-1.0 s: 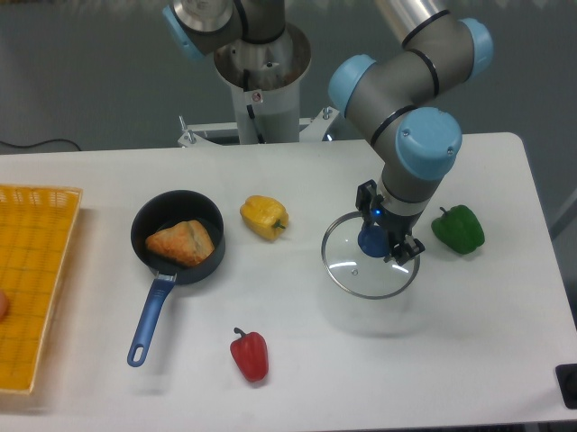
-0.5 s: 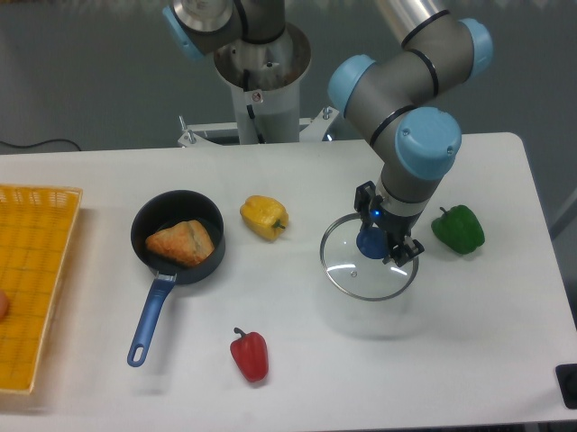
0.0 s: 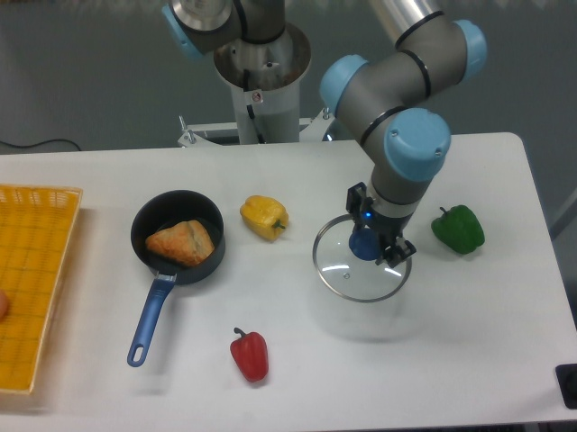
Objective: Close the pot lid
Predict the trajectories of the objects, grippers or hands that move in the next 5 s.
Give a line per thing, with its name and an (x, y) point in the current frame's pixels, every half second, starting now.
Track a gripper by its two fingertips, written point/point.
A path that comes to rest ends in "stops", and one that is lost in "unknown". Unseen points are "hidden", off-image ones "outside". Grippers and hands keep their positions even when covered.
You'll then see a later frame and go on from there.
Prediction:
glass pot lid with blue knob: (362, 258) (326, 261) (284, 259) (235, 251) (194, 237) (185, 229) (179, 227) (179, 228) stops
gripper: (382, 259)/(364, 235) (341, 261)/(322, 237) (300, 258)/(282, 234) (249, 256)/(231, 233) (202, 236)/(187, 213) (194, 231)/(180, 208) (188, 228)/(174, 205) (187, 228)/(173, 206) stops

